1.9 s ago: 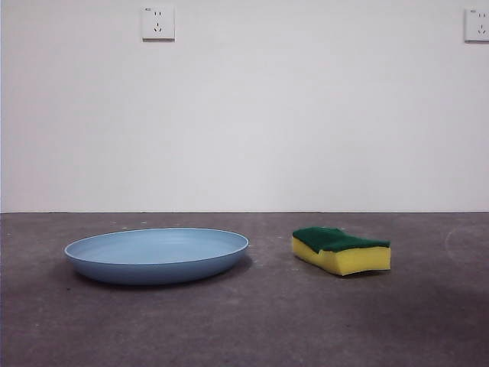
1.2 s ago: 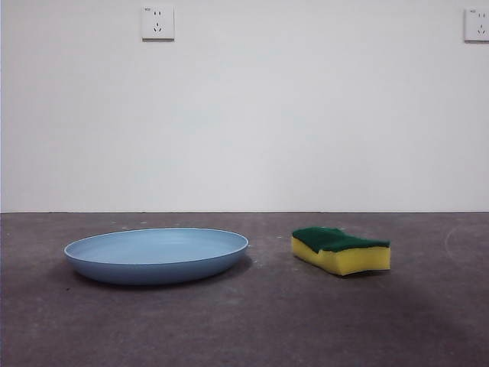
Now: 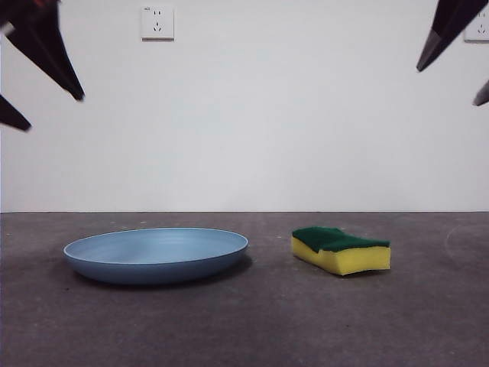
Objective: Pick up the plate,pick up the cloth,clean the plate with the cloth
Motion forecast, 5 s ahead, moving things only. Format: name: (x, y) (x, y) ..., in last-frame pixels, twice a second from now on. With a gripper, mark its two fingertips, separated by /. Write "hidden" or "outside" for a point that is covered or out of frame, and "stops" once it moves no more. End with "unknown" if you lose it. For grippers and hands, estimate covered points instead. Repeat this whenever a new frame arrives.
blue plate: (156, 256) (156, 256) (157, 252) (154, 221) (124, 149) (120, 139) (121, 136) (179, 134) (222, 129) (220, 137) (226, 125)
yellow and green sponge: (341, 251) (341, 251) (341, 251) (341, 251) (341, 251) (345, 251) (335, 230) (285, 160) (228, 130) (251, 142) (218, 131)
left gripper: (81, 99)/(28, 128) (103, 222)/(50, 239) (102, 247)/(78, 252) (92, 200)/(86, 198) (61, 126)/(57, 125) (58, 115)/(53, 114) (59, 110)/(55, 109) (112, 108)/(107, 108) (152, 102)/(147, 102) (150, 106)/(145, 106) (155, 98)/(149, 99)
right gripper: (419, 70)/(475, 104) (413, 67)/(480, 107) (409, 66)/(475, 106) (380, 89)/(441, 123) (323, 210)/(378, 217) (323, 251)/(364, 242) (332, 227)/(345, 220) (286, 154)/(293, 151) (232, 121)/(241, 120) (251, 139)/(259, 135) (221, 125)/(231, 123)

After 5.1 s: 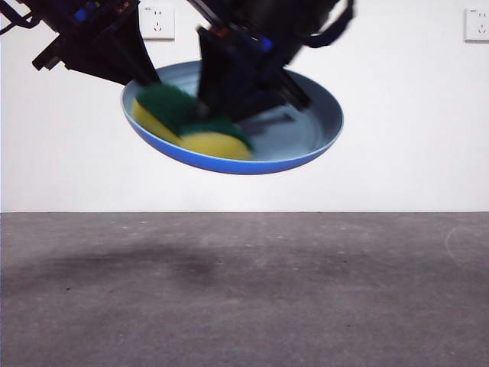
blue plate: (232, 117) (211, 145) (165, 198) (158, 252) (156, 258) stops
yellow and green sponge: (191, 125) (262, 126) (265, 30) (342, 19) (351, 103) (345, 232) (350, 249) stops
left gripper: (160, 92)/(154, 93) (138, 116)/(133, 116) (107, 165)/(101, 164) (108, 223)/(90, 224) (143, 137)/(83, 145) (146, 54)/(85, 79) (142, 51)/(80, 73) (104, 66)/(95, 71) (106, 8)/(103, 11) (91, 32)/(87, 39) (85, 41)/(81, 50)
right gripper: (198, 117)/(209, 116) (259, 128)/(267, 122) (239, 38)/(248, 37) outside (346, 104)/(360, 98) (323, 238)/(358, 223) (305, 197)/(371, 198) (365, 55)/(376, 58) (398, 8)/(401, 13) (429, 33)/(433, 40) (439, 43)/(442, 50)

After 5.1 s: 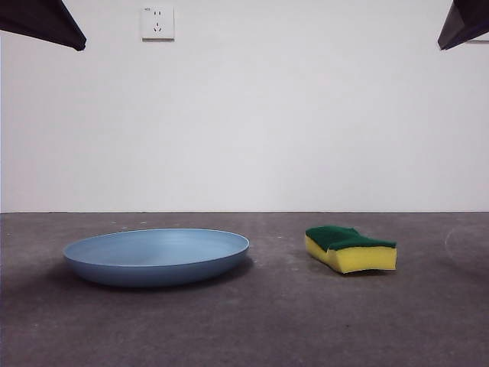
left gripper: (85, 41)/(81, 50) (76, 31)/(73, 39) outside outside outside outside outside outside outside outside outside

